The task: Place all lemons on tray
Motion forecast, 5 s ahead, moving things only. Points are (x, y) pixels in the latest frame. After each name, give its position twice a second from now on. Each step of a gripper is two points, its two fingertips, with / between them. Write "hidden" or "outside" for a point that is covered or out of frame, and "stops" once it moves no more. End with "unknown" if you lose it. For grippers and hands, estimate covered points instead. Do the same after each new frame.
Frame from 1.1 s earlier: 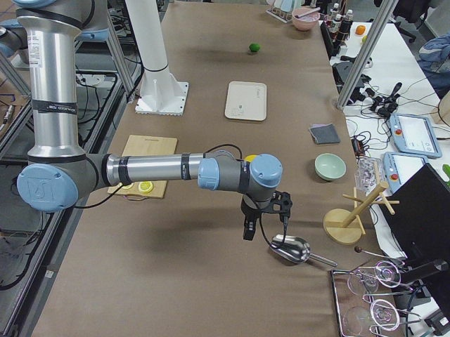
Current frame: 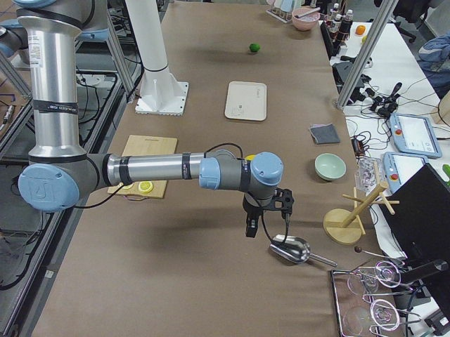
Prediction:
yellow lemon: (252, 162) hidden (252, 162) (252, 162) (252, 162) (252, 162) (252, 162) (252, 162) (256, 148) (260, 134) (256, 125)
green lime: (255, 48) (255, 48) (255, 48) (255, 48) (255, 48) (255, 48) (255, 48) (255, 48) (258, 43) (261, 39) (259, 49)
left gripper: (250, 237)/(252, 227) (256, 219)/(258, 210) (260, 196)/(262, 188) (259, 179)/(261, 172) (259, 168)/(260, 160) (261, 167)/(263, 159) (262, 167)/(263, 160) (262, 167)/(263, 160) (266, 154)/(266, 147) (269, 141)/(269, 133) (265, 131)/(265, 124)
right gripper: outside outside (258, 8)/(259, 5) (256, 24)/(257, 20) (253, 39)/(254, 35) (249, 46)/(250, 41) (250, 48)/(251, 44) (251, 50)/(252, 46) (255, 46)/(256, 42) (259, 41)/(260, 37) (257, 50)/(257, 46)

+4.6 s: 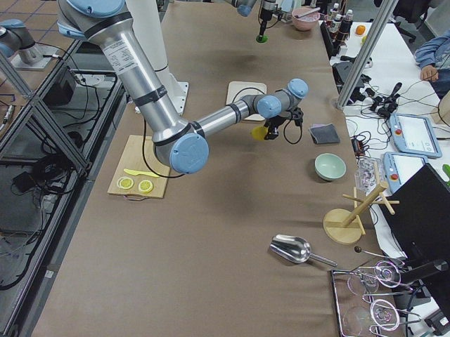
yellow lemon: (260, 133) (256, 124) (252, 116) (248, 108) stops
green lime: (262, 39) (258, 50) (255, 61) (252, 72) hidden hidden hidden (249, 89) (246, 93) stops
left gripper: (269, 139)/(269, 131) (265, 130)/(265, 123) (260, 121)/(260, 115) (256, 113)/(256, 107) (264, 115)/(265, 109) (270, 120)/(271, 114) (265, 143)/(267, 136) (262, 167)/(264, 159) (265, 192)/(266, 184) (264, 216)/(266, 207) (256, 231)/(257, 221)
right gripper: (259, 40)/(260, 36) (256, 51)/(257, 48) (253, 63)/(254, 59) (250, 74)/(251, 70) (249, 79)/(250, 74) (250, 81)/(251, 76) (263, 71)/(264, 67) (275, 58)/(275, 54) (280, 37)/(280, 33) (267, 16)/(267, 12) (259, 6)/(259, 2)

